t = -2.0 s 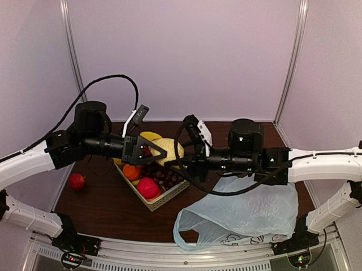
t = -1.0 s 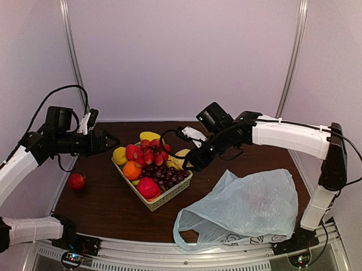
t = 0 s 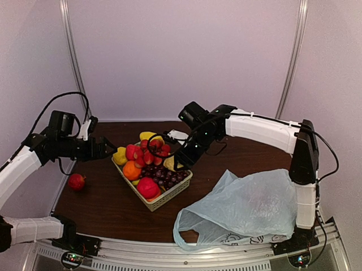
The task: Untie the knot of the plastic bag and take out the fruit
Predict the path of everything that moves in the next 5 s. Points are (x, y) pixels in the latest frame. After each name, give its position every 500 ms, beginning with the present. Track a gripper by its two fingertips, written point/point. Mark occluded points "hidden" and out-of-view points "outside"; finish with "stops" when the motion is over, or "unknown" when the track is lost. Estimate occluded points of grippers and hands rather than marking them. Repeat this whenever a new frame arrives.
pale yellow wrinkled fruit: (174, 163) (172, 163) (174, 162) (176, 161) (177, 161) (177, 161) (178, 161) (178, 161) (184, 161) (215, 159) (243, 158)
red pomegranate: (77, 182) (77, 182) (77, 182) (77, 182) (77, 182) (77, 182) (77, 182) (77, 182) (77, 181) (79, 175) (99, 143)
robot's left gripper: (101, 153)/(117, 150) (101, 153)/(117, 150) (101, 153)/(116, 150) (100, 155)/(116, 151) (99, 155)/(115, 152) (98, 155)/(114, 152) (72, 168)/(89, 157) (64, 181)/(80, 169) (68, 182)/(79, 174) (68, 177)/(78, 169) (91, 139)/(101, 134)
robot's right gripper: (176, 170)/(184, 160) (174, 170)/(182, 161) (173, 175)/(184, 163) (175, 164)/(188, 153) (177, 165)/(190, 155) (176, 163)/(191, 153) (186, 146)/(202, 139) (193, 146)/(209, 139) (198, 145)/(214, 139) (203, 144)/(219, 139) (225, 142)/(244, 142)

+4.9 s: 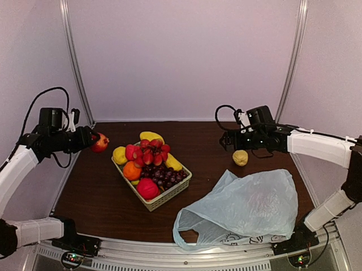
pale yellow wrinkled fruit: (240, 158) (264, 161) (287, 164) (304, 168) (304, 167) (304, 167) (306, 164) (275, 138) (204, 144) (178, 155) (169, 161)
red pomegranate: (98, 143) (106, 142) (113, 141) (115, 141) (115, 143) (116, 144) (118, 142) (122, 143) (131, 137) (134, 137) (136, 138)
robot's left gripper: (89, 142)/(99, 137) (107, 136)/(117, 133) (107, 136)/(116, 134) (107, 137)/(116, 135) (107, 140)/(115, 138) (108, 141)/(117, 138) (109, 139)/(117, 137) (113, 140)/(122, 138) (123, 133)/(133, 131) (128, 133)/(137, 131) (129, 135)/(138, 133)
robot's right gripper: (220, 142)/(240, 141) (239, 153)/(258, 153) (257, 151)/(277, 152) (282, 155)/(302, 158) (299, 158)/(313, 158) (299, 162)/(312, 162) (302, 159)/(311, 160) (278, 132)/(288, 133) (200, 137)/(208, 137) (170, 157)/(178, 157) (168, 158)/(176, 158)

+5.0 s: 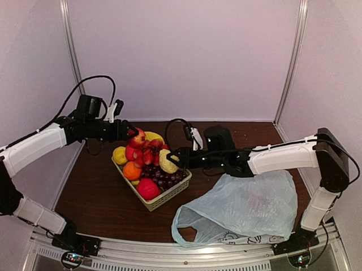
pale yellow wrinkled fruit: (169, 161) (169, 163) (169, 163) (169, 163) (167, 164) (178, 158) hidden hidden (282, 150) (286, 149) (284, 145)
red pomegranate: (136, 138) (137, 140) (139, 142) (141, 144) (141, 143) (139, 143) stops
robot's left gripper: (129, 134)/(138, 133) (129, 136)/(138, 135) (132, 140)/(141, 139) (133, 140)/(143, 140) (128, 144)/(142, 144) (125, 143)/(141, 143) (118, 141)/(135, 141) (105, 138)/(123, 136) (99, 143)/(116, 139) (99, 147)/(117, 143) (100, 147)/(117, 144)
robot's right gripper: (168, 158)/(176, 158) (168, 161)/(176, 161) (168, 161)/(177, 161) (167, 161)/(177, 161) (164, 163)/(178, 163) (166, 171)/(182, 170) (176, 168)/(193, 166) (225, 131)/(245, 132) (250, 145)/(268, 144) (265, 142)/(283, 140) (277, 141)/(291, 141)

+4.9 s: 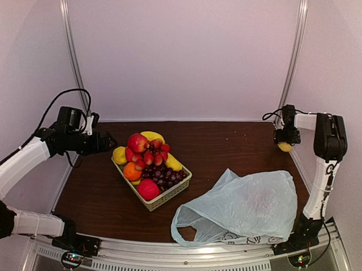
pale yellow wrinkled fruit: (284, 145) (282, 143) (246, 149) (209, 154) (181, 160) (174, 164) (174, 165) (172, 165) (171, 165) hidden hidden
robot's left gripper: (100, 147)/(117, 144) (98, 147)/(115, 144) (98, 155)/(114, 151) (104, 168)/(118, 163) (110, 175)/(119, 169) (112, 171)/(119, 166) (113, 172)/(119, 168) stops
robot's right gripper: (277, 142)/(293, 141) (276, 140)/(289, 141) (266, 115)/(280, 116) (200, 143)/(215, 134) (177, 161)/(190, 147) (175, 167)/(186, 151) (172, 167)/(181, 150) (167, 167)/(177, 151) (166, 168)/(175, 151) (166, 169)/(177, 149) (173, 168)/(186, 147)

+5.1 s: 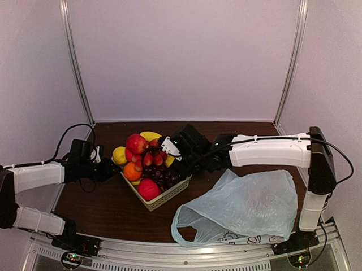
pale yellow wrinkled fruit: hidden (223, 150) (236, 142) (240, 139) (231, 129) (200, 137) (174, 155) (170, 160) (167, 160) (169, 160) (171, 158)
robot's left gripper: (115, 173)/(120, 169) (112, 170)/(118, 167) (109, 170)/(117, 165) (105, 170)/(114, 165) (107, 167)/(115, 163) (114, 174)/(120, 170) (114, 178)/(121, 174) stops
robot's right gripper: (174, 167)/(187, 148) (198, 134)/(219, 126) (224, 141)/(242, 136) (232, 140)/(244, 137) (232, 112)/(245, 110) (188, 137)/(200, 137) (167, 147)/(178, 146) (162, 154)/(173, 153) (158, 155)/(169, 154) (157, 156)/(171, 155) (157, 161)/(173, 158)

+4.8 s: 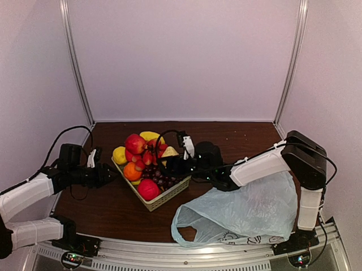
pale yellow wrinkled fruit: (171, 158) (173, 159) (174, 155) (176, 149) (164, 157) (153, 166) (148, 172) (146, 173) (145, 173) (145, 172) (145, 170)
robot's right gripper: (157, 160)/(173, 157) (160, 161)/(176, 157) (163, 161)/(178, 159) (167, 150)/(179, 147) (153, 169)/(166, 162) (142, 172)/(156, 162) (140, 179)/(152, 167) (138, 179)/(151, 166) (140, 183)/(156, 166) (140, 184)/(159, 166) (138, 178)/(158, 160)

